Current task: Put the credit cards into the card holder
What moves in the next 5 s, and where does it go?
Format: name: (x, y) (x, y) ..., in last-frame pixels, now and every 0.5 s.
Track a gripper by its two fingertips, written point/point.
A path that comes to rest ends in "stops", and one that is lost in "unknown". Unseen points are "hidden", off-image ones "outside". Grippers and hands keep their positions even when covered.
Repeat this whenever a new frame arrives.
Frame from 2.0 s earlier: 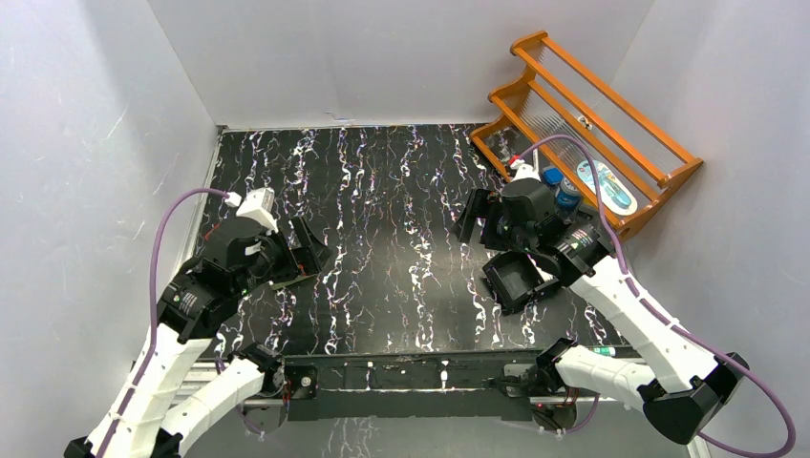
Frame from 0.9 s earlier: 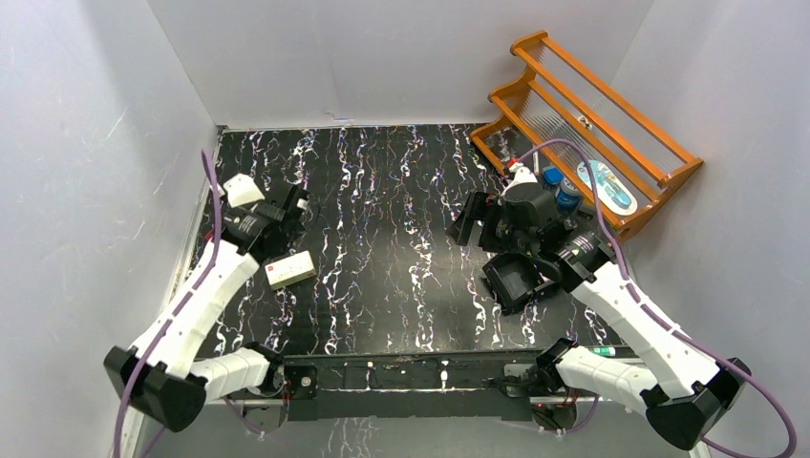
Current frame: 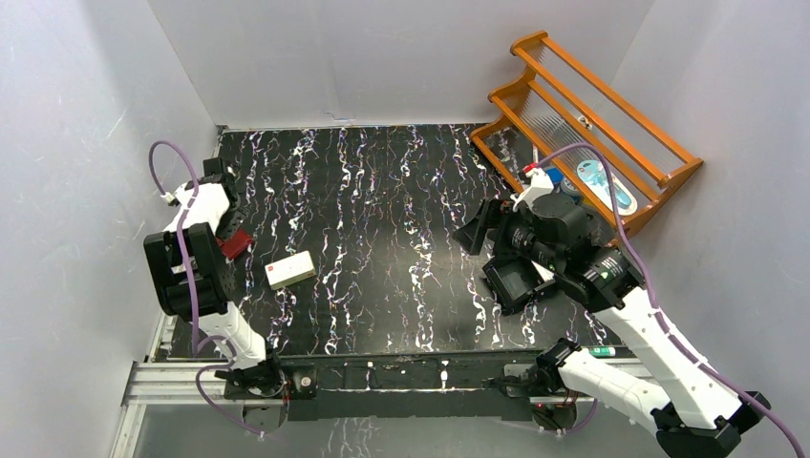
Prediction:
red card holder: (233, 243) (237, 239) (294, 216) (354, 222) (368, 225) (369, 226) (371, 230) (381, 247) (383, 261) (384, 270) (385, 276)
robot's left gripper: (214, 256)/(232, 230) (231, 247)/(251, 227) (286, 217)/(308, 208) (356, 227)/(375, 223) (345, 215)/(362, 215) (351, 220)/(366, 222) (362, 226)/(364, 226) (374, 251)/(376, 251) (373, 262)/(375, 261) (379, 250)/(380, 250) (362, 268)/(365, 268)
robot's right gripper: (455, 232)/(487, 233) (462, 232)/(494, 233) (458, 240)/(491, 241) (455, 242)/(488, 244) (452, 241)/(485, 244) (448, 227)/(478, 237) (434, 224)/(458, 242) (439, 217)/(463, 236) (447, 219)/(469, 239) (438, 241)/(463, 246) (411, 260)/(428, 262)

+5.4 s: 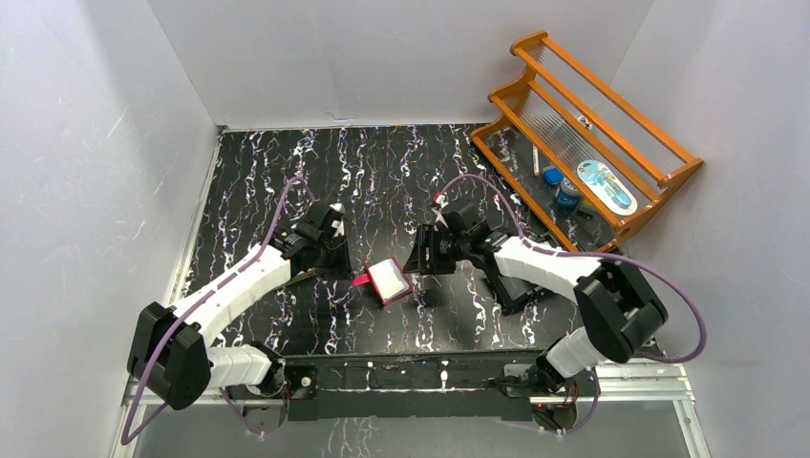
red card holder: (386, 281) (379, 285) (372, 288) (372, 288) (382, 286) (396, 283) (400, 280) stops
robot's left gripper: (350, 276)/(353, 276) (331, 291)/(333, 291) (329, 294)/(332, 293) (333, 293)/(335, 293) (340, 294)/(342, 293) (364, 285)/(366, 285) (366, 277)/(368, 277) (366, 279)/(368, 278) (366, 278)/(369, 278) (370, 277)/(372, 277) (375, 280)/(379, 280)
robot's right gripper: (404, 269)/(420, 271) (396, 272)/(407, 274) (378, 285)/(391, 287) (378, 282)/(392, 283) (378, 281)/(393, 282) (391, 270)/(408, 271) (403, 267)/(421, 269) (405, 268)/(425, 271) (402, 269)/(422, 271) (387, 270)/(403, 274) (373, 265)/(385, 271)

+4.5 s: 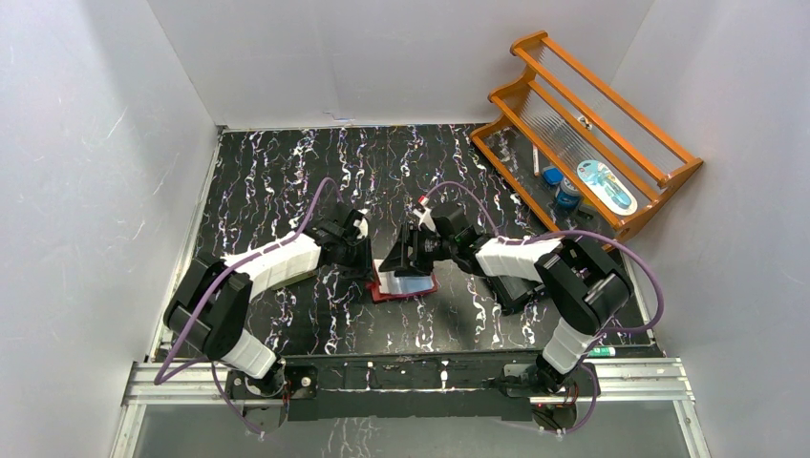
robot's right gripper: (380, 268)/(394, 273) (375, 266)/(385, 271) (398, 258)/(417, 262) (408, 267)/(428, 271) (405, 267)/(425, 271) (386, 266)/(401, 272) (383, 278)/(390, 281) (389, 283)/(393, 285) (389, 282)/(394, 284) (398, 267)/(414, 269) (409, 267)/(428, 267)

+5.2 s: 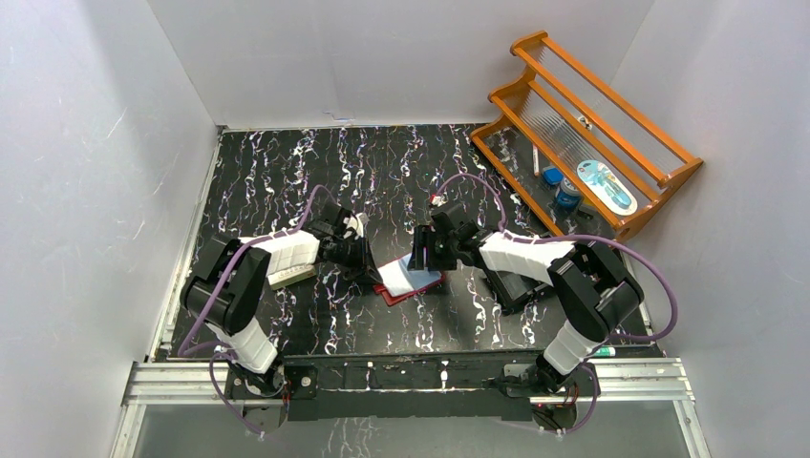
robot's right gripper: (410, 266)/(429, 267) (412, 266)/(432, 266) (413, 265)/(433, 265) (415, 267)/(433, 266) (404, 268)/(419, 267) (395, 277)/(405, 278) (399, 276)/(404, 277) (409, 273)/(420, 274) (454, 242)/(474, 239) (509, 252)/(531, 242) (527, 266)/(548, 253)

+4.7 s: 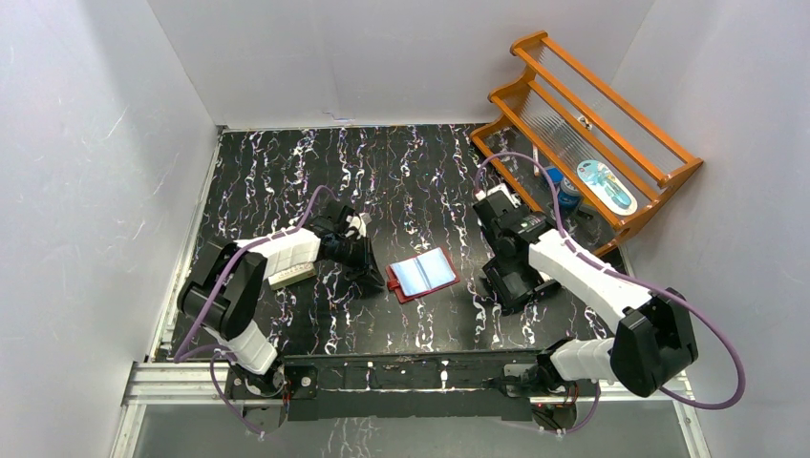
robot's left gripper: (383, 283)/(384, 282) (381, 288)/(387, 285) (382, 287)/(390, 284) (382, 287)/(390, 283) (382, 287)/(390, 284) (382, 287)/(390, 283) (382, 287)/(390, 283) (382, 287)/(391, 283) (382, 289)/(395, 283) (384, 289)/(403, 281) (389, 284)/(390, 284)
robot's right gripper: (514, 255)/(537, 245) (528, 267)/(550, 254) (530, 269)/(550, 257) (531, 268)/(550, 255) (537, 266)/(549, 258) (541, 260)/(547, 256) (542, 258)/(544, 256) (536, 258)/(536, 258) (543, 235)/(543, 235) (516, 209)/(516, 209) (460, 245)/(460, 245)

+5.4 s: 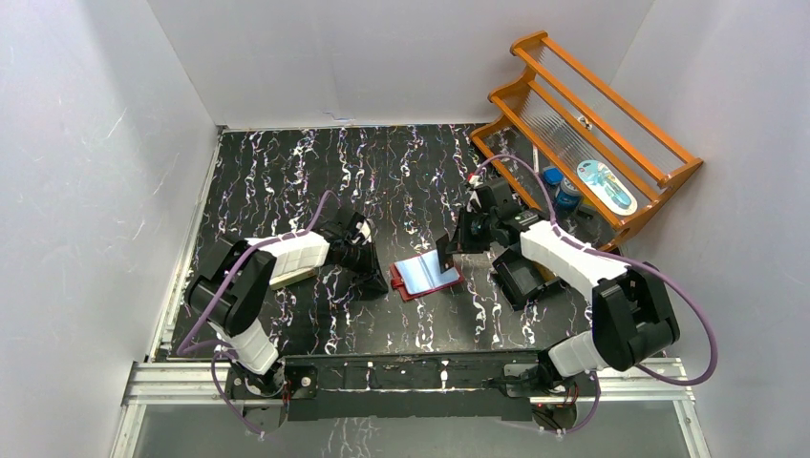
red card holder: (427, 275) (418, 282) (408, 291) (408, 292) (408, 293) (408, 295) (411, 297) stops
black credit card: (444, 253) (427, 269) (410, 286) (411, 278) (408, 282) (407, 286) (411, 285) (413, 284) (413, 283) (415, 285) (418, 290)
robot's left gripper: (386, 288)/(387, 288) (378, 290)/(387, 287) (373, 286)/(383, 283) (368, 293)/(375, 291) (369, 292)/(374, 291) (372, 292)/(374, 291) (375, 292)/(376, 292) (372, 295)/(378, 293) (370, 306)/(377, 303) (379, 303)/(380, 303) (379, 303)/(380, 303)
robot's right gripper: (448, 250)/(448, 250) (432, 267)/(432, 267) (409, 288)/(409, 288) (414, 274)/(414, 274) (411, 279)/(411, 279) (410, 282)/(410, 282) (416, 282)/(416, 282) (418, 280)/(418, 280) (419, 280)/(419, 280) (420, 282)/(420, 282) (422, 290)/(422, 290)

